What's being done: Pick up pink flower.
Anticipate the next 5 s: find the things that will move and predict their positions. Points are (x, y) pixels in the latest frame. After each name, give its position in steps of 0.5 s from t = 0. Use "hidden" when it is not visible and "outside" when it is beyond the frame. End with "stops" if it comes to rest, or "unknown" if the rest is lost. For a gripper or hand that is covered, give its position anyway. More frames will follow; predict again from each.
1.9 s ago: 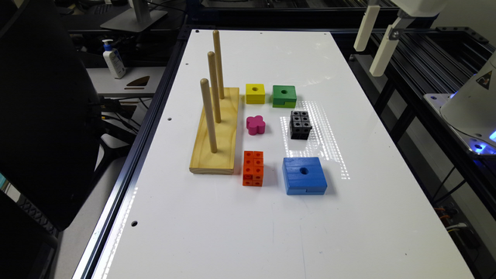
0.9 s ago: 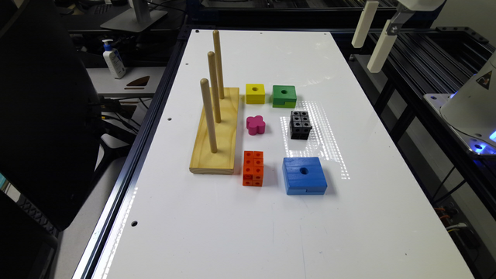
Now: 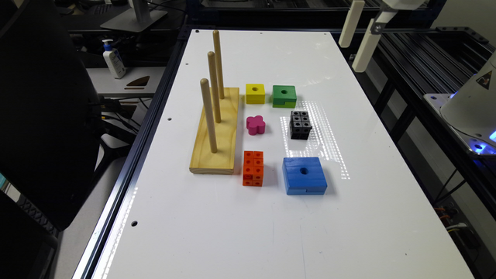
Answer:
gripper: (349, 52) (325, 51) (313, 54) (308, 51) (297, 54) (283, 54) (279, 63) (271, 75) (268, 90) (267, 89) (261, 91)

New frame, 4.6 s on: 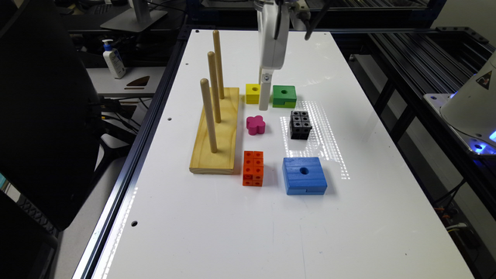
pink flower block: (256, 125) (256, 125) (256, 125) (256, 125) (256, 125) (256, 125) (256, 126) (257, 127) (257, 124) (257, 117) (258, 102)
gripper: (265, 89) (261, 95) (258, 103) (259, 111) (259, 116) (257, 119) (257, 123) (256, 123) (256, 123) (256, 115) (256, 103)

